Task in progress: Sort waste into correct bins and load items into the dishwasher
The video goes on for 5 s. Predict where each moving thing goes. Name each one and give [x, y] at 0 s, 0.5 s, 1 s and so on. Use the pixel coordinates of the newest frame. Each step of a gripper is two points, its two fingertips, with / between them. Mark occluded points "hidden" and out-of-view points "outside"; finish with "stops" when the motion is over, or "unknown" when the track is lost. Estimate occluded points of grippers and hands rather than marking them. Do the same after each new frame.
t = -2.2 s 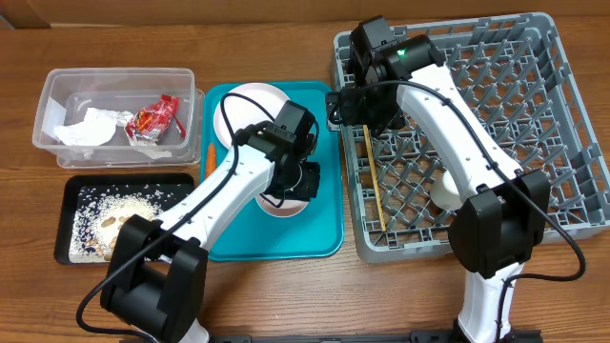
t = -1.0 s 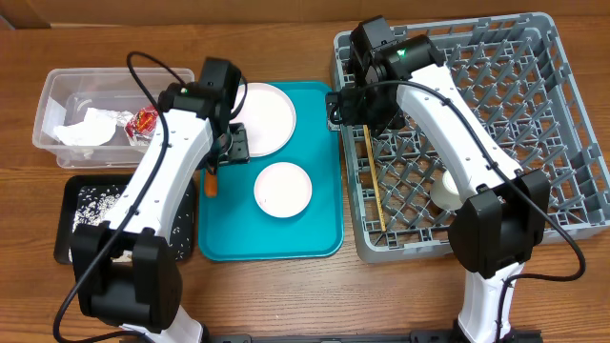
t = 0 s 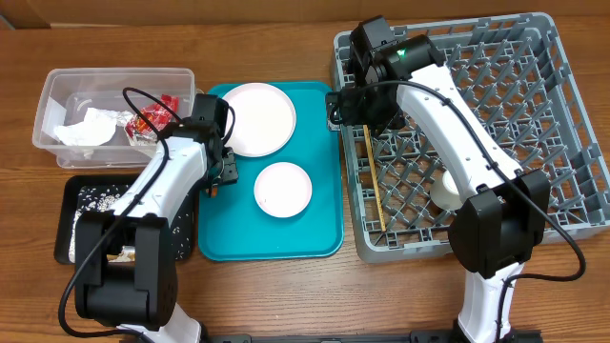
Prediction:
orange carrot: [211, 171] [213, 171] [214, 175] [208, 173] [179, 181] [145, 198] [144, 198] [142, 199] [144, 201] [150, 205] [152, 220]
robot's left gripper: [202, 181]/[223, 177] [204, 182]/[223, 178] [208, 182]/[217, 181] [207, 176]/[216, 174] [173, 185]/[175, 184] [155, 198]/[157, 197] [145, 194]/[164, 184] [122, 211]/[149, 192] [131, 209]/[159, 191] [145, 208]/[153, 203] [135, 226]/[167, 207]

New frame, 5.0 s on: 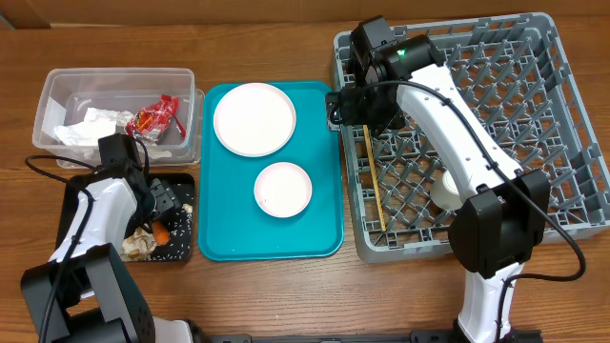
pale pink plate: [254, 119] [254, 119] [254, 119] [255, 119] [256, 118] [280, 124] [278, 88] [288, 108] [291, 117] stops
robot's left gripper: [135, 226]/[167, 207] [147, 172]/[190, 150] [227, 119]/[271, 111] [243, 143]/[261, 133] [240, 159]/[262, 145] [250, 147]/[250, 147] [235, 99]/[236, 98] [238, 119]/[239, 119] [244, 121]/[245, 121] stops
robot's right gripper: [329, 126]/[373, 125] [329, 126]/[373, 125] [329, 126]/[373, 125] [329, 126]/[373, 125] [329, 126]/[373, 125] [329, 126]/[373, 125] [329, 126]/[373, 125] [313, 116]/[354, 117] [309, 117]/[337, 118] [318, 115]/[332, 116] [330, 112]/[330, 112]

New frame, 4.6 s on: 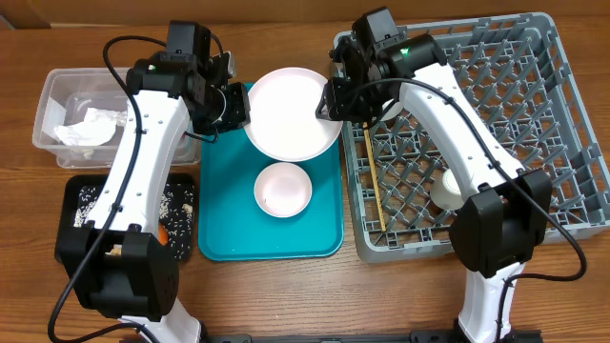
pale pink plate: [293, 114] [289, 113] [311, 97] [404, 54] [463, 64] [460, 77] [455, 90] [453, 97] [452, 101] stops
robot's left gripper: [247, 120]/[248, 120] [240, 122]/[252, 119] [230, 124]/[266, 113] [226, 124]/[265, 113] [226, 124]/[266, 113] [224, 124]/[266, 113] [223, 124]/[266, 113] [222, 126]/[265, 115] [220, 137]/[264, 125] [205, 148]/[252, 139] [215, 173]/[262, 167]
robot's right gripper: [318, 115]/[332, 116] [329, 111]/[330, 111] [348, 98]/[348, 98] [474, 49]/[474, 49] [520, 62]/[520, 62] [490, 69]/[490, 69] [484, 77]/[484, 77] [489, 87]/[489, 87] [455, 100]/[487, 91] [420, 97]/[463, 89] [360, 116]/[402, 107]

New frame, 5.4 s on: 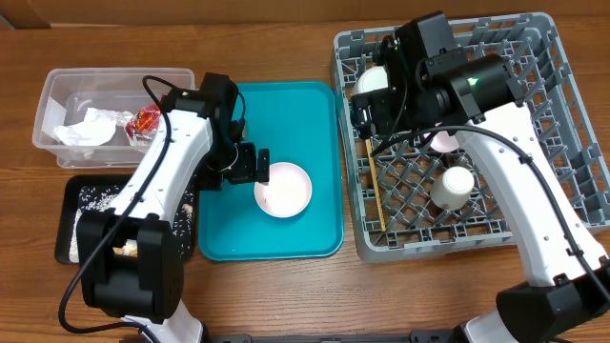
small pale pink bowl: [283, 190] [283, 190] [283, 190] [291, 191] [294, 194] [292, 178] [301, 154] [306, 149] [309, 150] [322, 135] [394, 107]
robot's left gripper: [221, 189]/[266, 182] [236, 188]/[267, 183] [252, 197]/[274, 194] [258, 195]/[268, 193] [267, 195]/[268, 195] [261, 186]/[261, 186] [272, 149]/[272, 149] [276, 152]/[276, 152] [277, 155]/[278, 155] [268, 125]/[280, 124] [255, 111]/[275, 109]
robot's right gripper: [353, 121]/[402, 111] [355, 127]/[403, 117] [355, 128]/[403, 118] [357, 133]/[405, 124] [357, 135]/[406, 125] [351, 138]/[398, 129] [331, 157]/[365, 149] [323, 157]/[343, 150] [337, 144]/[337, 144] [343, 129]/[343, 129] [439, 91]/[439, 91]

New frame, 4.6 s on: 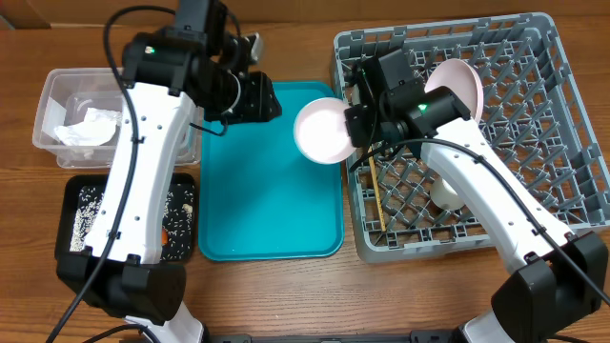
small pale pink bowl: [325, 131] [411, 101] [441, 93] [434, 98] [438, 95] [437, 122] [424, 136] [425, 131] [423, 127] [410, 131] [396, 146]
robot's left gripper: [261, 114]/[279, 111] [254, 111]/[274, 109] [230, 99]/[258, 98] [228, 116]/[250, 113] [227, 116]/[246, 109] stops
robot's right gripper: [356, 123]/[356, 123] [457, 91]/[457, 91] [460, 92]/[461, 92] [435, 73]/[435, 73] [455, 89]/[455, 89] [451, 119]/[452, 119] [439, 131]/[440, 130] [444, 124]/[444, 124] [439, 125]/[439, 125] [428, 135]/[434, 130] [399, 159]/[412, 148]

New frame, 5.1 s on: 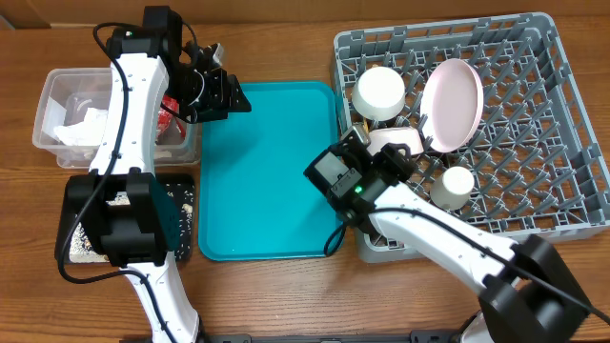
small pale pink bowl: [395, 149] [394, 152] [392, 157] stops
robot's left gripper: [228, 116]/[249, 108] [227, 118]/[250, 110] [237, 124]/[261, 116] [240, 127]/[268, 119] [234, 126]/[273, 117] [235, 116]/[273, 108] stops
robot's right gripper: [394, 162]/[408, 151] [388, 158]/[424, 146] [388, 145]/[402, 143] [379, 161]/[394, 159] [380, 109]/[429, 104] [379, 112]/[428, 107] [387, 114]/[439, 109] [438, 163]/[492, 155] [443, 188]/[492, 184] [432, 195]/[480, 190] [438, 194]/[490, 189]

